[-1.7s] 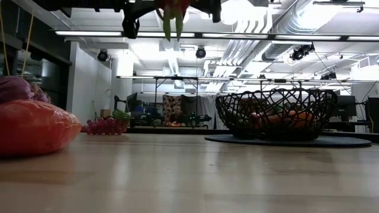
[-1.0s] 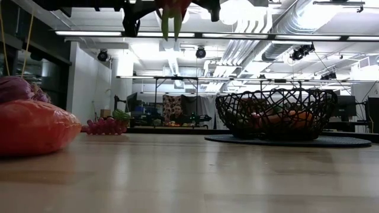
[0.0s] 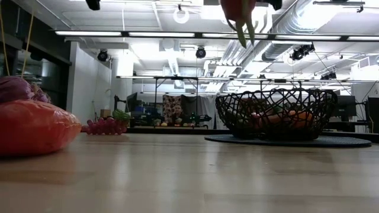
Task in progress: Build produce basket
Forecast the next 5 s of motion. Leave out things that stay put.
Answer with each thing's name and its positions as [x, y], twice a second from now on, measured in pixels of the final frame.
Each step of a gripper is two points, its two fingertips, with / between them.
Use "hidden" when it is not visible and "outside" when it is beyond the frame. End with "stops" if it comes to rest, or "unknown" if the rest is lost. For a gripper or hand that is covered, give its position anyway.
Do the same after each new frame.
red dragon fruit: [239, 8] [258, 43] [276, 77] [288, 98] [289, 98] [277, 102] [272, 103] stops
robot's right gripper: outside [259, 33]/[270, 37] [272, 82]/[286, 82] [273, 99]/[286, 96] [272, 100]/[285, 96] [263, 89]/[280, 85] [254, 74]/[270, 75] outside/[237, 20] outside/[235, 1] stops

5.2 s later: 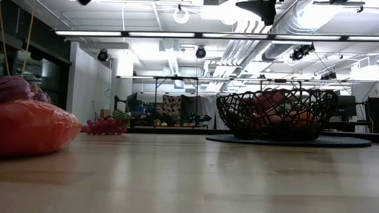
red-orange mango: [28, 128] [28, 128] [29, 128] [29, 128] [29, 128] [30, 128] [35, 128] [39, 128] stops
robot's left gripper: outside [27, 53]/outside [24, 93]/outside [32, 106]/outside [20, 107]/outside [15, 106]/outside [45, 90]/[17, 89] [47, 75]/[3, 63] [54, 95]/outside [54, 108]/outside [50, 107]/[12, 104]
robot's right gripper: outside/[235, 4] outside/[235, 7] outside/[236, 11] outside/[236, 13] outside/[236, 13] outside/[236, 14] outside/[236, 14] outside/[236, 15] stops

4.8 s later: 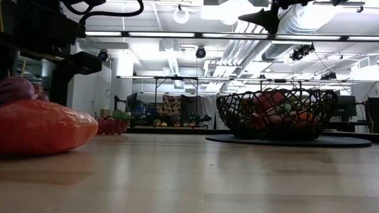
bunch of large purple grapes: [15, 103] [17, 88] [68, 44] [142, 2] [163, 5] [166, 9] [173, 11] [207, 22] [251, 48] [260, 73] [273, 93]
robot's left gripper: [51, 108]/[4, 103] [43, 105]/[14, 103] [80, 44]/[62, 38] outside [159, 3]/outside [159, 13]/[160, 2] [158, 16]/[160, 7] [192, 23]/[197, 18] [231, 45]/[236, 46] [241, 67]/[245, 70] [241, 66]/[245, 71]
robot's right gripper: outside/[237, 17] outside/[237, 18] outside/[237, 18] outside/[235, 8] outside outside outside outside outside stops

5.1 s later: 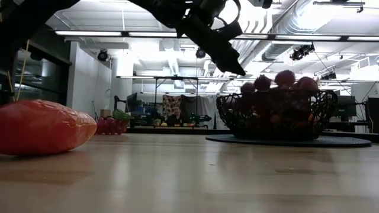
red-orange mango: [39, 128] [39, 128] [39, 128] [39, 128] [39, 128] [39, 128] [39, 128] [40, 126] [34, 125] [25, 124] hidden
robot's left gripper: [239, 67]/[244, 73] [204, 34]/[209, 34] outside outside outside [119, 52]/[126, 27] [52, 101]/[78, 84] [45, 128]/[81, 109] [52, 147]/[88, 129] [51, 146]/[78, 129] [137, 44]/[144, 20]
robot's right gripper: outside outside outside outside outside outside outside outside/[235, 3] stops

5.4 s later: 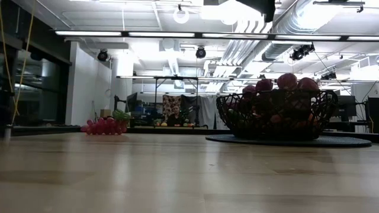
red-orange mango: hidden hidden hidden [147, 0] [161, 1] [161, 1] [171, 1] [195, 3] [220, 5] [235, 10] [241, 31]
robot's right gripper: outside outside outside outside/[198, 12] outside/[165, 16] outside/[157, 10] outside/[156, 5] outside/[174, 8] [220, 8]/[223, 25] outside/[228, 16] [232, 34]/[241, 46]

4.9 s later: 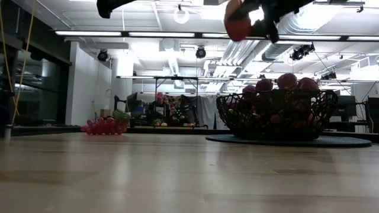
red-orange mango: [237, 20] [258, 76] [258, 95] [257, 97] [255, 102] [254, 106] [253, 109] stops
robot's left gripper: outside outside outside outside outside outside outside outside outside [138, 6]/outside [117, 73]/[133, 68]
robot's right gripper: [227, 19]/[233, 34] [250, 80]/[264, 86] [249, 101]/[265, 106] [247, 104]/[265, 108] [244, 103]/[269, 109] [236, 60]/[255, 75] [218, 17]/[230, 38] outside/[216, 6] stops

